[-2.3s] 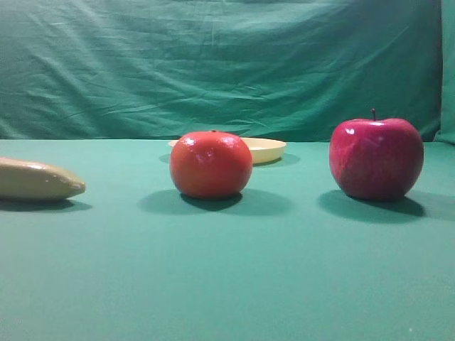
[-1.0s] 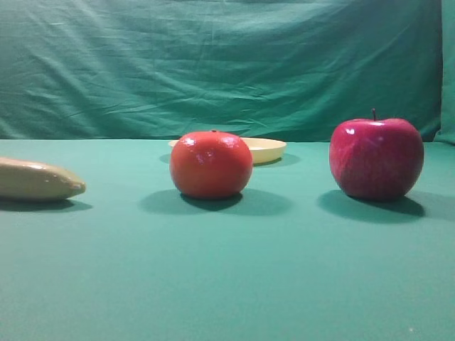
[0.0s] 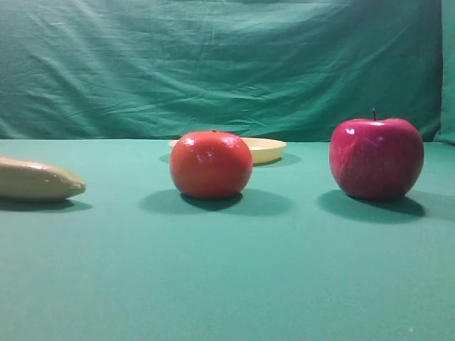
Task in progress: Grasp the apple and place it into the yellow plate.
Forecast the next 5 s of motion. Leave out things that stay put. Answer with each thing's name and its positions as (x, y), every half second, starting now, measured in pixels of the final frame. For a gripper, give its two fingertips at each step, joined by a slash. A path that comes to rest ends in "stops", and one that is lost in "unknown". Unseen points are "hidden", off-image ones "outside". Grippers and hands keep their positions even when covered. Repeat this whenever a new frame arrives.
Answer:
red apple: (376, 159) (376, 159) (376, 159) (376, 159) (376, 159) (376, 159) (359, 127) (335, 81) (305, 40) (270, 80) (247, 129)
black robot gripper: outside outside outside outside (374, 58)/(446, 56) (350, 95)/(429, 93) (324, 93)/(400, 87) (302, 70)/(370, 59) (275, 47)/(333, 33) (243, 85)/(293, 76) (221, 133)/(266, 128)

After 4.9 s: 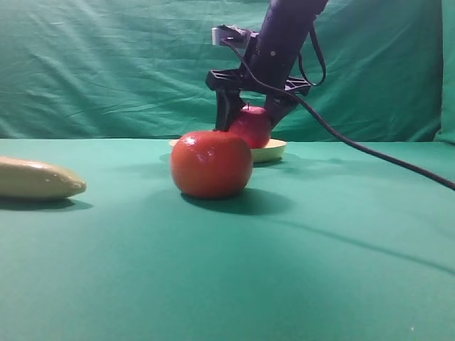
black robot gripper: (222, 133)/(267, 128) (217, 118)/(264, 115) (213, 72)/(262, 74) (220, 0)/(267, 14) outside outside outside outside outside outside outside

